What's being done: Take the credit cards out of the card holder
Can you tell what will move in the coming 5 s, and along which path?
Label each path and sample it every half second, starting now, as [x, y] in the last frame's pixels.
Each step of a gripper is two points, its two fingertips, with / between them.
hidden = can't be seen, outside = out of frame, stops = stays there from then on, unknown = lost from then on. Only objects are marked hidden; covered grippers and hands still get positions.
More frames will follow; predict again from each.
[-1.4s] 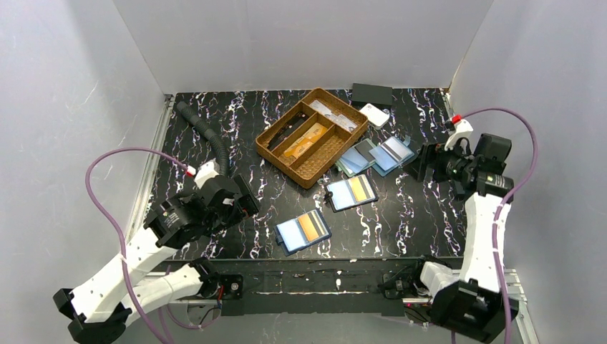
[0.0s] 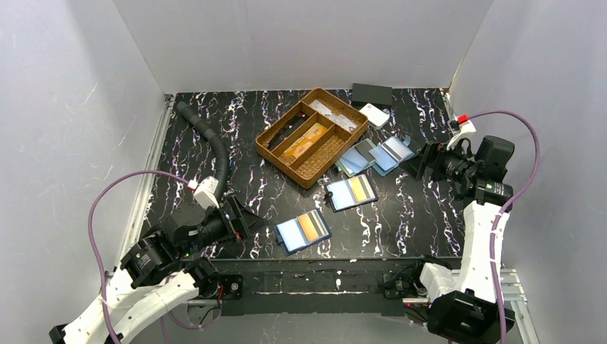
robot's left gripper: [248, 226]/[268, 220] [255, 230]/[275, 226] [258, 230]/[277, 229] [268, 223]/[285, 223] [276, 225]/[294, 220] [287, 226]/[307, 219] [290, 228]/[309, 221] [286, 226]/[304, 220] [288, 227]/[306, 221] stops
robot's right gripper: [401, 163]/[421, 160] [398, 164]/[418, 160] [397, 167]/[415, 162] [395, 167]/[411, 162] [390, 175]/[403, 168] [386, 183]/[399, 176] [382, 180]/[394, 173] [342, 210]/[348, 194] [337, 220]/[341, 205] [340, 226]/[344, 210] [354, 212]/[361, 197]

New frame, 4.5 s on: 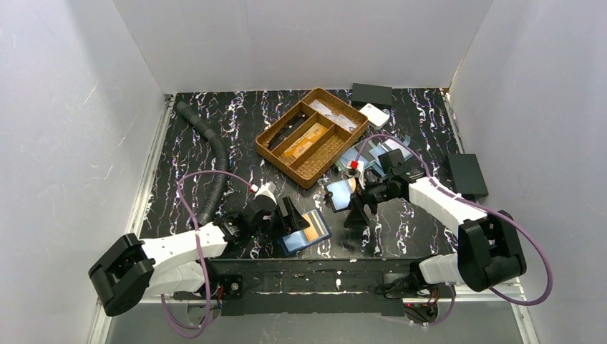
robot's left gripper: [291, 231]/[308, 224] [291, 223]/[308, 218] [266, 203]/[288, 197] [237, 177]/[260, 170] [231, 171]/[255, 165] [229, 174]/[252, 169] [228, 176]/[252, 171] stops
robot's right gripper: [343, 224]/[347, 208] [362, 205]/[370, 190] [378, 185]/[391, 173] [406, 133]/[430, 126] [415, 113]/[443, 109] [419, 114]/[449, 110] [422, 112]/[453, 111] [422, 116]/[452, 114] stops

